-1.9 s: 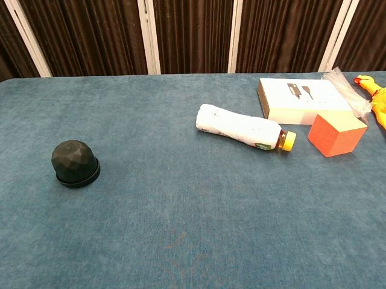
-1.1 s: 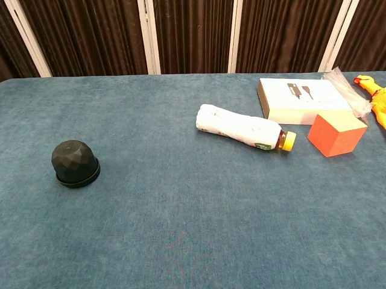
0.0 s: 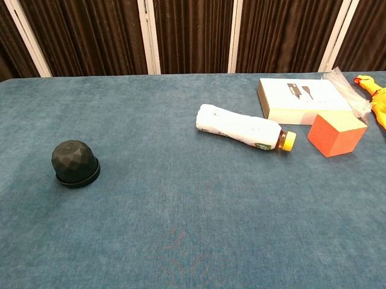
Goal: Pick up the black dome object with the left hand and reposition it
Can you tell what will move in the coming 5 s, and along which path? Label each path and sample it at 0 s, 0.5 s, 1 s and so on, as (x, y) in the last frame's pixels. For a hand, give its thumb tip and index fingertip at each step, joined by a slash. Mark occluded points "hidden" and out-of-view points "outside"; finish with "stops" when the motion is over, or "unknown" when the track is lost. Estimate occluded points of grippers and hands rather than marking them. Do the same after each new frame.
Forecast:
black faceted dome cover: (74, 162) (74, 162) (74, 162) (74, 162) (75, 162) (74, 163) (69, 163) (61, 157) (51, 124) (34, 101) (24, 81)
black round base tray: (78, 171) (78, 171) (78, 171) (78, 171) (79, 171) (79, 172) (74, 172) (66, 166) (58, 135) (42, 113) (32, 95)
left robot hand: outside (40, 179)/(39, 125) (56, 180)/(56, 124) (76, 183)/(74, 126) (87, 182)/(84, 125) (90, 183)/(88, 126) (86, 183)/(84, 126) (77, 177)/(74, 119) (70, 145)/(67, 88) (51, 119)/(63, 72) (46, 102)/(47, 48)

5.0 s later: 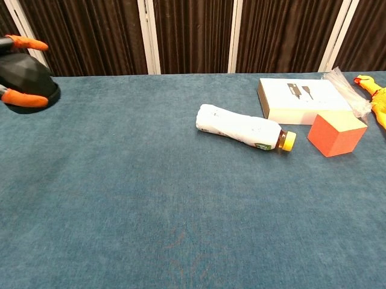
black faceted dome cover: (24, 81) (0, 46) (22, 100) hidden (22, 117) (5, 70) hidden (0, 82) (31, 89) (65, 128) (77, 144)
black round base tray: (32, 95) (3, 58) (29, 111) hidden (29, 129) (11, 82) hidden (0, 93) (39, 101) (70, 138) (82, 153)
left robot hand: (46, 102)/(47, 48) (20, 62)/(4, 1) (44, 115)/(40, 72) outside (27, 133)/(51, 108) (11, 91)/(28, 57) outside (16, 92)/(2, 64) (59, 104)/(33, 69) (86, 143)/(74, 110) (96, 159)/(93, 128)

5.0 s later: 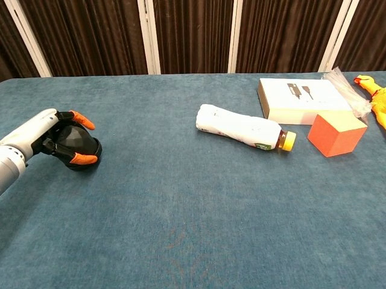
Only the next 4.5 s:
black faceted dome cover: (77, 144) (79, 146) (79, 146) (79, 146) (79, 146) (81, 144) (87, 127) (107, 142) (134, 161) (134, 161)
left robot hand: (96, 159)/(93, 128) (83, 158)/(80, 104) (57, 151)/(62, 94) (68, 156)/(75, 100) (79, 158)/(85, 104) (84, 154)/(89, 101) (90, 135)/(92, 82) (110, 150)/(113, 98) (132, 175)/(143, 122) outside

